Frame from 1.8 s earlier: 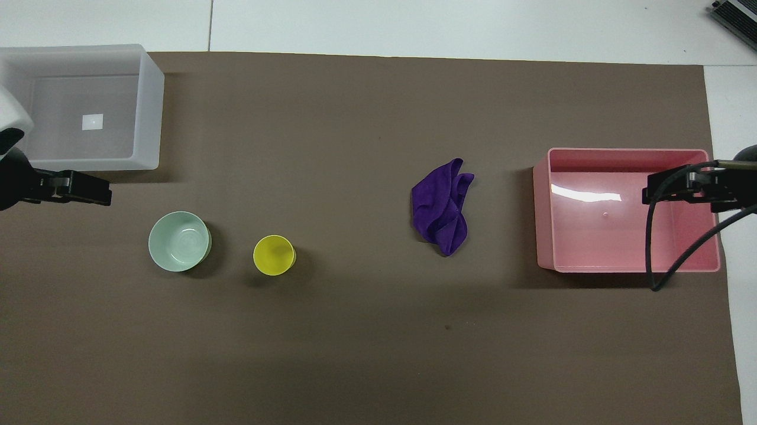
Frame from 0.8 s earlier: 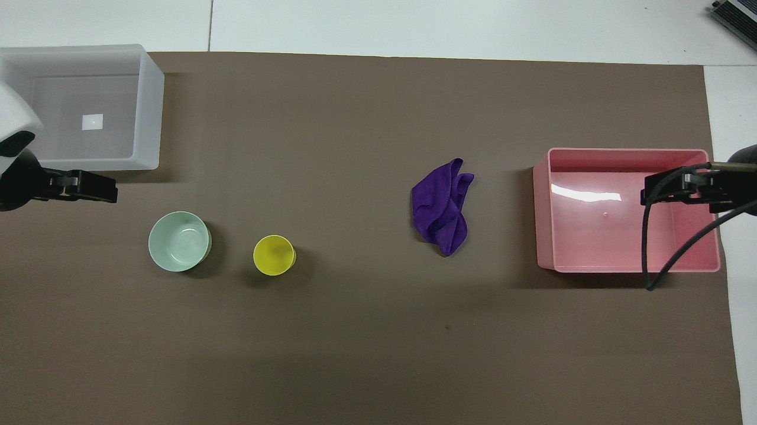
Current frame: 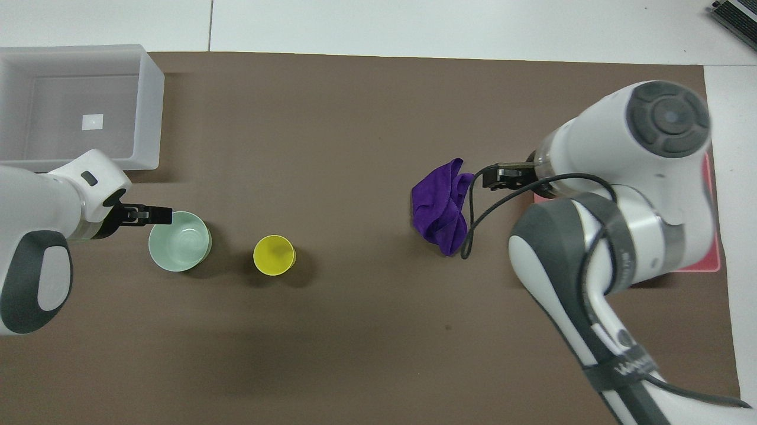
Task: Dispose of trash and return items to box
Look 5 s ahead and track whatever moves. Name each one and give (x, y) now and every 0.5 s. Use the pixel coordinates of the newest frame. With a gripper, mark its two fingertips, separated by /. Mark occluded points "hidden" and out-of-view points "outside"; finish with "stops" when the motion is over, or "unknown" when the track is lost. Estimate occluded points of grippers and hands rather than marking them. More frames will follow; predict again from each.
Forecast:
pale green bowl: (180, 241) (181, 241) (182, 237) (173, 222) (108, 167) (95, 123) (93, 100) (102, 110) stops
purple cloth: (441, 207) (441, 207) (441, 206) (441, 205) (465, 193) (553, 181) (619, 182) (628, 203) (604, 211) (597, 212) (597, 212)
robot's left gripper: (164, 214)/(114, 214) (184, 227)/(141, 227) (174, 230)/(156, 229) (133, 213)/(132, 213) (70, 162)/(68, 162) (42, 106)/(40, 107) (66, 102)/(64, 102) (75, 113)/(73, 113) (80, 99)/(40, 99) (121, 139)/(69, 134) (214, 199)/(165, 191)
robot's right gripper: (541, 186)/(490, 185) (476, 197)/(434, 198) (463, 205)/(422, 206) (448, 210)/(431, 210) (461, 197)/(456, 197) (539, 181)/(533, 180) (636, 187)/(630, 187) (625, 210)/(620, 210) (613, 215)/(592, 213) (617, 199)/(573, 196) (666, 187)/(613, 182)

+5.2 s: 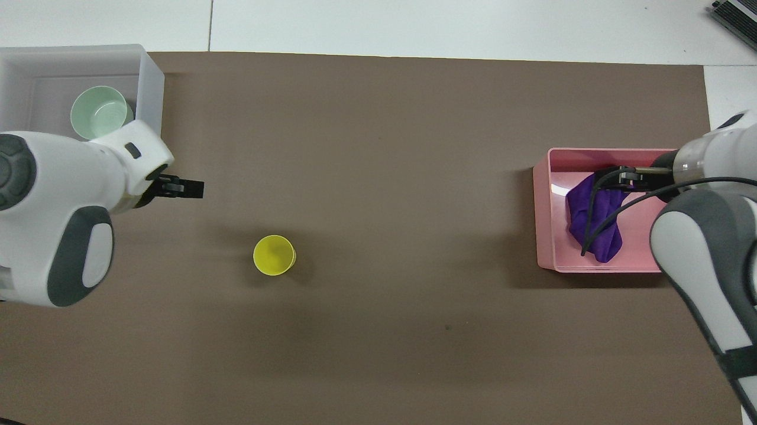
yellow cup: (274, 255) (274, 255) (271, 251) (236, 222) (161, 163) (99, 123) (83, 112) (96, 118) stops
robot's left gripper: (236, 219)/(189, 210) (274, 248)/(231, 239) (266, 251)/(258, 250) (225, 221)/(223, 221) (128, 151)/(127, 151) (59, 115)/(58, 115) (60, 114)/(59, 114) (78, 121)/(76, 122) (88, 116)/(60, 120) (102, 124)/(51, 122) (145, 174)/(90, 168)
robot's right gripper: (690, 186)/(633, 180) (744, 199)/(677, 193) (756, 203)/(688, 196) outside/(689, 198) (752, 207)/(684, 200) stops

